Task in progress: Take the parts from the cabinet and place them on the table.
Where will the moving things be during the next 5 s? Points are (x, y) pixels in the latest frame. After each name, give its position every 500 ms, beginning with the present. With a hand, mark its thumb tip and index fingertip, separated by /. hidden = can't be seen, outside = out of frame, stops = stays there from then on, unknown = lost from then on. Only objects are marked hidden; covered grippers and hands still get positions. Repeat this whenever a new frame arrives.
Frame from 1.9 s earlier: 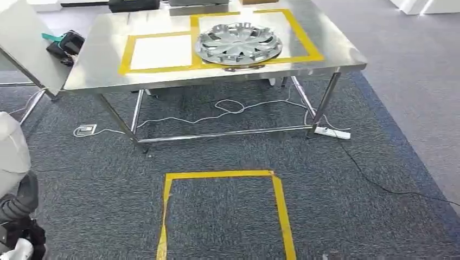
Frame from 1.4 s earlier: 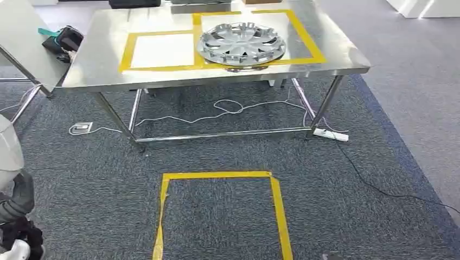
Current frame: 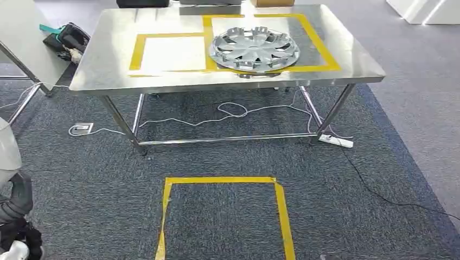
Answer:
white curved plastic cover: (3, 151) (4, 150) (5, 150) (4, 149) (5, 149) (5, 149) (6, 148) (5, 150) (3, 152) (35, 155) (74, 159)
left robot hand: (17, 172)/(1, 164) (18, 172)/(1, 163) (20, 171)/(1, 162) (20, 174)/(1, 164) (20, 175)/(1, 164) (21, 173)/(1, 163) (21, 170)/(1, 162) (20, 172)/(1, 163) (18, 174)/(1, 165) (39, 180)/(27, 165) (65, 186)/(59, 165)
seated person's left hand (as seen): outside outside outside outside outside outside (180, 8)/(176, 11) (182, 14)/(178, 18) (185, 21)/(179, 26) (183, 23)/(177, 27) (180, 22)/(173, 27)

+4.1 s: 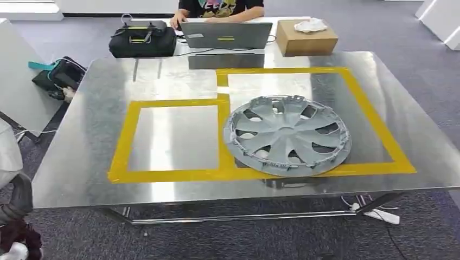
white curved plastic cover: (3, 152) (42, 156) (82, 160) (131, 153) (182, 137) (200, 136) (204, 136) (194, 134) (180, 132) (165, 131) (164, 131)
left robot hand: (17, 175)/(1, 166) (44, 181)/(33, 165) (71, 187)/(65, 165) (105, 178)/(110, 158) (148, 153)/(149, 142) (163, 151)/(163, 141) (165, 150)/(165, 140) (156, 149)/(155, 138) (144, 149)/(140, 136) (131, 149)/(125, 134) (128, 154)/(130, 122)

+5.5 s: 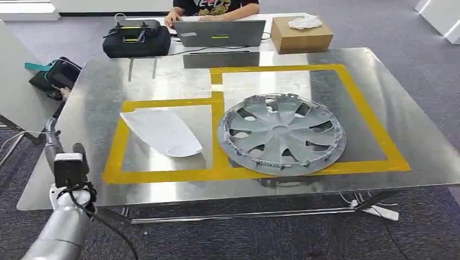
white curved plastic cover: (162, 132) (162, 131) (166, 122) (170, 113) (172, 104) (167, 90) (174, 78) (181, 66) (192, 58) (185, 48) (178, 42)
left robot hand: (78, 145)/(54, 120) (57, 126)/(39, 115) (70, 132)/(54, 121) (83, 137)/(69, 126) (92, 143)/(79, 132) (83, 148)/(70, 137) (80, 147)/(68, 136) (78, 147)/(65, 135) (74, 148)/(61, 136) stops
seated person's left hand (as seen): (179, 22)/(173, 27) (180, 22)/(173, 27) (181, 19)/(175, 23) (182, 16)/(176, 20) (181, 12)/(176, 16) (175, 7)/(170, 10) outside outside outside outside outside

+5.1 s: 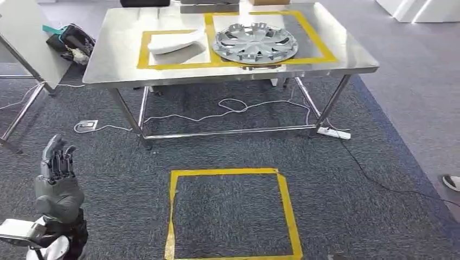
white curved plastic cover: (176, 42) (134, 45) (104, 48) (68, 55) (32, 63) (1, 65) hidden hidden hidden hidden hidden
left robot hand: (73, 147)/(59, 136) (78, 149)/(65, 137) (80, 150)/(67, 139) (83, 149)/(71, 139) (85, 151)/(75, 139) (112, 168)/(108, 154) (154, 212)/(155, 197) outside outside outside outside
standing person's left hand (as seen): outside outside outside outside (442, 49)/(448, 53) (386, 30)/(394, 32) (344, 26)/(351, 28) (302, 21)/(309, 24) (264, 18)/(271, 20) (224, 17)/(231, 19) (187, 17)/(193, 19)
standing person's right hand (as seen): outside outside outside outside outside outside (436, 66)/(444, 71) (395, 55)/(403, 59) (354, 45)/(362, 49) (313, 39)/(320, 42) (276, 34)/(283, 37)

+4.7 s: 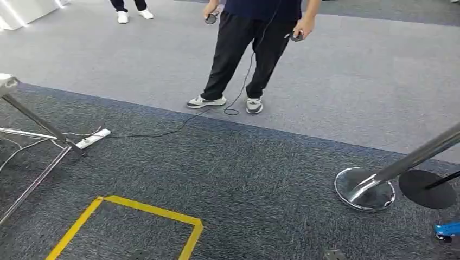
standing person's left hand (as seen): (206, 17)/(213, 19) (174, 17)/(180, 19) (132, 21)/(138, 23) (89, 24)/(96, 27) (44, 33)/(51, 35) (17, 38)/(24, 39) outside outside outside outside outside
standing person's right hand (as seen): (295, 36)/(302, 39) (263, 32)/(271, 35) (224, 32)/(232, 34) (185, 31)/(193, 33) (148, 34)/(155, 36) (108, 40)/(116, 42) (65, 49)/(73, 51) (24, 61)/(30, 62) (1, 72)/(4, 71) outside outside

